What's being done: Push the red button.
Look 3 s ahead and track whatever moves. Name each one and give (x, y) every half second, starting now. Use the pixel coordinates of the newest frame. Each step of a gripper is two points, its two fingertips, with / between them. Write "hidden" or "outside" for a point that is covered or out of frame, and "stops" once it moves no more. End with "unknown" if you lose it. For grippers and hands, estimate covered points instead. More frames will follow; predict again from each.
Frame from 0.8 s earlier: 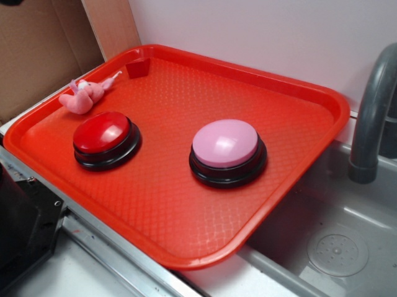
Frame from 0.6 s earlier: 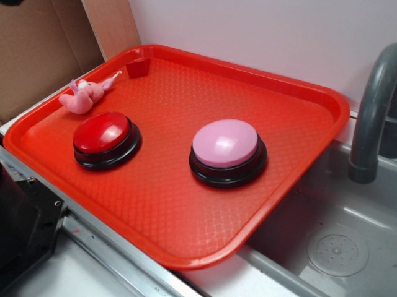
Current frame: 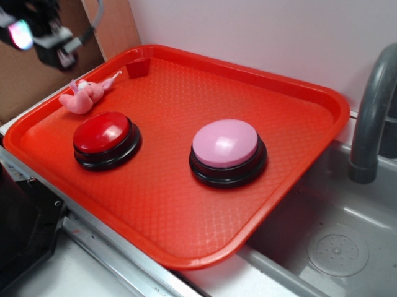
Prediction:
red button: (107, 141) (107, 142) (92, 152) stops
robot's right gripper: (31, 50)/(67, 65) (91, 114)/(123, 131) (93, 115)/(126, 131) (56, 60)/(94, 74) (30, 48)/(72, 61) (17, 40)/(58, 52) (5, 29)/(49, 39)

